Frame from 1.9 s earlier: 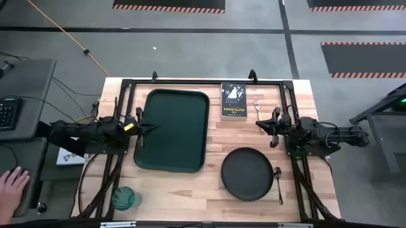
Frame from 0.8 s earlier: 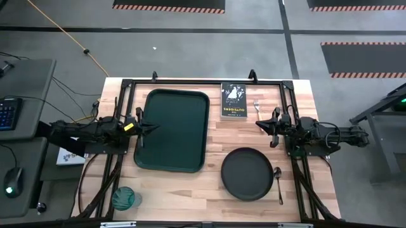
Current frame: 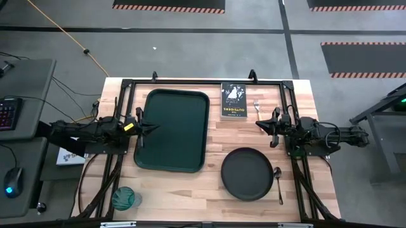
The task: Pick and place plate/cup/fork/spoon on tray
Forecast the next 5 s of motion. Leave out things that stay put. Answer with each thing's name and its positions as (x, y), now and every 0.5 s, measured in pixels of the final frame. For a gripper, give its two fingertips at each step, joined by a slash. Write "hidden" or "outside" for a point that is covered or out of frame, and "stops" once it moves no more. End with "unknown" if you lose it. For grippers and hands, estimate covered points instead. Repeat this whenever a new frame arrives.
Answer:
left gripper: (160, 125)/(160, 127) (160, 125)/(160, 127) (160, 125)/(160, 127) (160, 125)/(160, 127) (160, 125)/(160, 127) (160, 125)/(160, 127) (160, 125)/(160, 127) (160, 125)/(160, 127) (158, 123)/(158, 124) (156, 120)/(156, 121) (160, 102)/(163, 110)

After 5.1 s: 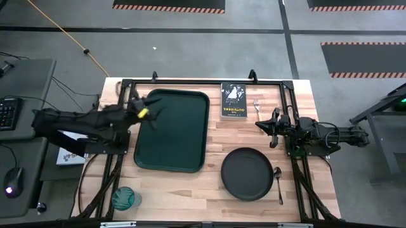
dark green tray: (173, 130) (173, 130) (173, 130) (173, 130) (173, 130) (174, 131) (168, 132) (169, 136) (169, 136) (177, 146) (175, 150)
left gripper: (162, 98)/(165, 108) (179, 116)/(180, 118) (180, 124)/(181, 126) (182, 132)/(182, 135) (184, 138)/(184, 140) (186, 140)/(186, 142) (180, 142)/(180, 144) (196, 129)/(196, 130) (196, 115)/(196, 117) (210, 129)/(210, 131) (197, 143)/(197, 145)

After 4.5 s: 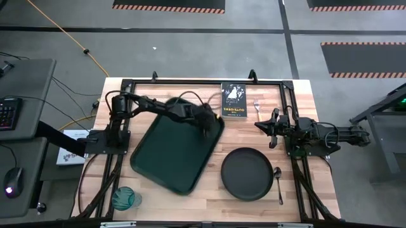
dark green tray: (177, 146) (175, 150) (173, 154) (171, 157) (172, 154) (182, 136) (184, 132) stops
left gripper: (210, 129)/(210, 131) (197, 143)/(197, 145) (185, 158)/(184, 159) (174, 168)/(173, 169) (174, 162)/(173, 164) (177, 144)/(177, 146) (185, 150)/(184, 152) (184, 173)/(183, 175) (178, 177)/(177, 179) (174, 181)/(173, 182) (176, 181)/(175, 182)

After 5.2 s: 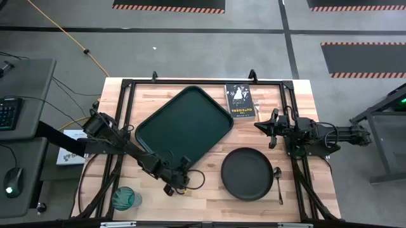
dark green tray: (184, 132) (180, 121) (178, 115) stops
left gripper: (177, 181)/(176, 182) (167, 163)/(166, 165) (163, 153)/(163, 155) (168, 151)/(168, 153) (173, 149)/(173, 151) (186, 137)/(186, 139) (184, 133)/(184, 134) (178, 137)/(176, 138) (163, 156)/(156, 159) (148, 176)/(136, 180) (137, 192)/(122, 197)
right gripper: (254, 124)/(254, 125) (254, 124)/(254, 125) (254, 124)/(254, 125) (254, 124)/(254, 125) (254, 124)/(254, 125) (257, 118)/(257, 119) (261, 108)/(260, 109) (259, 106)/(258, 109) (253, 108)/(251, 114) (248, 109)/(245, 118) (244, 110)/(241, 120)

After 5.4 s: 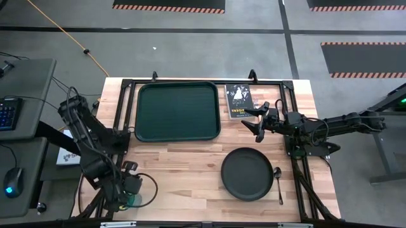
translucent teal cup: (126, 199) (126, 199) (126, 199) (126, 197) (141, 189) (167, 159) (172, 136) (171, 136) (170, 136) (163, 134) (153, 109)
left gripper: (134, 201)/(119, 206) (131, 200)/(119, 205) (127, 201)/(119, 205) (123, 199)/(121, 201) (136, 190)/(134, 192) (160, 161)/(159, 163) (169, 136)/(169, 139) (169, 137)/(168, 140) (168, 137)/(168, 140) (163, 133)/(163, 136) (156, 107)/(158, 109)

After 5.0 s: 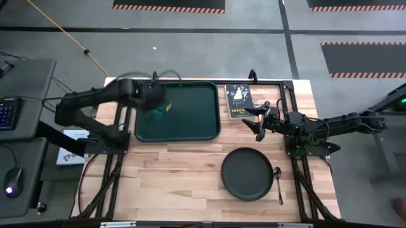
translucent teal cup: (153, 111) (149, 89) (150, 92) stops
left gripper: (157, 109)/(159, 111) (146, 83)/(148, 85) (147, 85)/(150, 87) (149, 79)/(152, 82) (150, 65)/(154, 69) (152, 52)/(156, 57) (155, 89)/(162, 103) (156, 114)/(157, 130) (157, 119)/(155, 136) stops
right gripper: (245, 108)/(242, 119) (245, 108)/(242, 118) (245, 107)/(242, 118) (245, 107)/(243, 118) (246, 106)/(243, 117) (247, 105)/(244, 115) (247, 104)/(244, 114) (248, 115)/(243, 126) (252, 130)/(248, 140) (258, 145)/(255, 153) (261, 153)/(260, 161)

